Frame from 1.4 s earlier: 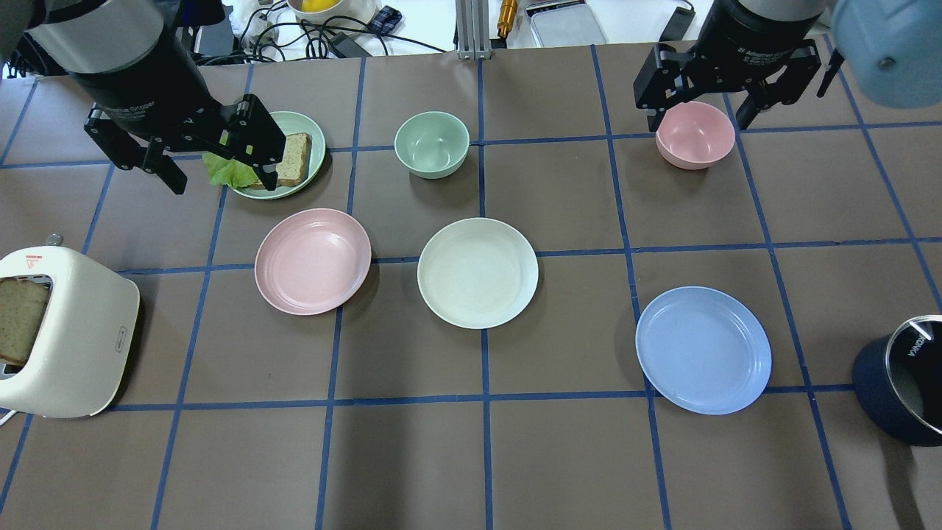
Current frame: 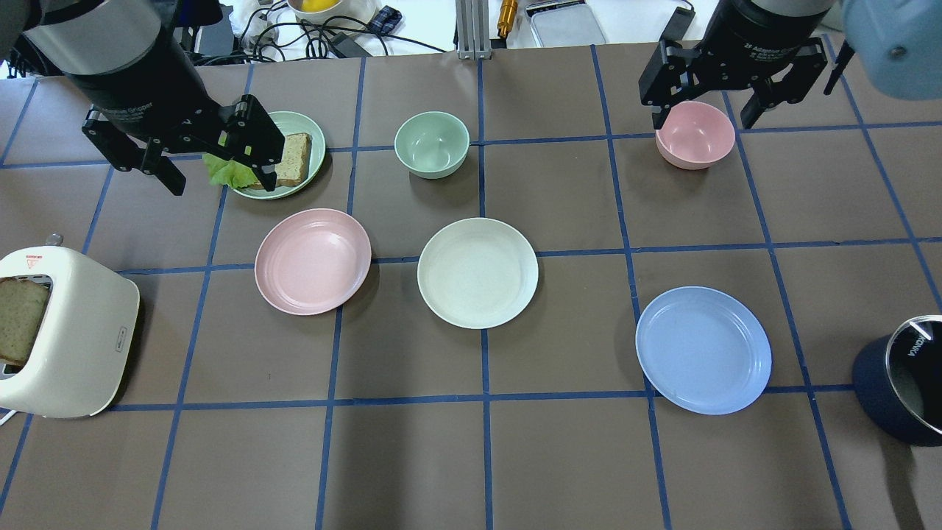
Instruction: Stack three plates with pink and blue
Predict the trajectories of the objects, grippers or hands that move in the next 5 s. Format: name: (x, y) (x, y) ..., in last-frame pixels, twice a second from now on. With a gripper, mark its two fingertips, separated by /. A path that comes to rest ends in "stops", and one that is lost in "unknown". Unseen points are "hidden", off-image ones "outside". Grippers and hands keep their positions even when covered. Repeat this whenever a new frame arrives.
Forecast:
pink plate: (312, 261) (312, 261) (312, 261) (312, 261) (312, 261) (312, 261) (313, 260) (317, 254) (351, 239) (401, 241) (466, 270)
blue plate: (704, 350) (704, 350) (704, 350) (704, 350) (704, 350) (704, 350) (704, 350) (704, 350) (704, 350) (703, 346) (704, 326)
robot's left gripper: (187, 189)/(270, 185) (192, 190)/(275, 186) (195, 188)/(277, 184) (254, 215)/(320, 211) (301, 246)/(356, 243) (329, 254)/(378, 250) (358, 256)/(393, 255) (371, 248)/(375, 248) (385, 225)/(388, 226) (465, 223)/(467, 223) (529, 252)/(532, 252)
robot's right gripper: (659, 122)/(740, 122) (660, 114)/(743, 114) (659, 112)/(742, 113) (665, 119)/(746, 117) (698, 191)/(767, 194) (725, 274)/(785, 278) (730, 309)/(788, 313) (744, 329)/(795, 330) (743, 343)/(783, 344) (755, 343)/(762, 343) (764, 321)/(767, 321)

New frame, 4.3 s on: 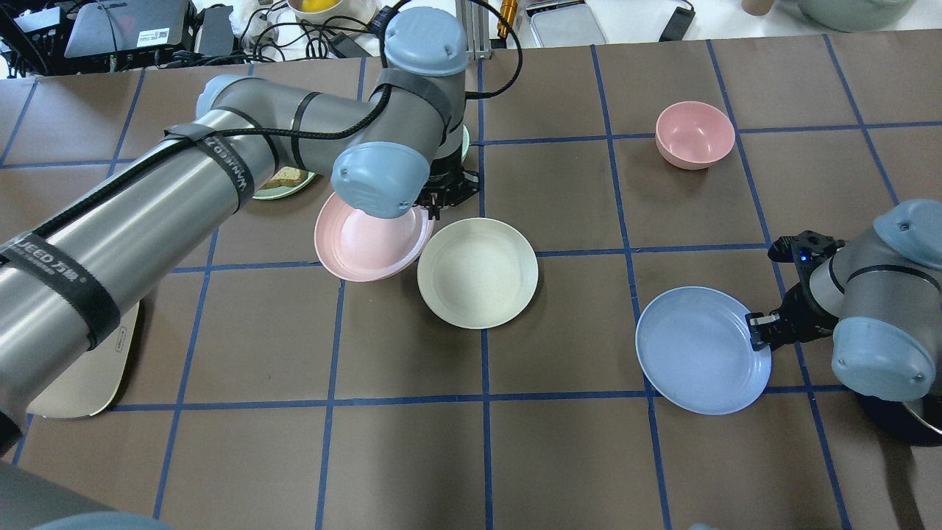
pink plate: (372, 228) (454, 265) (472, 272) stops
blue plate: (704, 350) (701, 339) (715, 295) (716, 256) (657, 236) (576, 236) (524, 245) (493, 256) (485, 264) (481, 267) (478, 269)
robot's left gripper: (433, 215)/(435, 215) (513, 247)/(515, 247) (538, 258)/(541, 257) (515, 245)/(548, 241) (448, 201)/(505, 190) (357, 173)/(424, 167) (287, 175)/(365, 175) (231, 175)/(311, 171) (216, 176)/(295, 171) stops
robot's right gripper: (749, 344)/(772, 344) (758, 333)/(761, 333) (780, 290)/(783, 290) (788, 249)/(791, 249) (728, 236)/(731, 236) (633, 240)/(636, 241) (575, 254)/(578, 255) (551, 266)/(553, 266) (543, 270)/(548, 272) (537, 255)/(555, 260) (585, 181)/(625, 186)

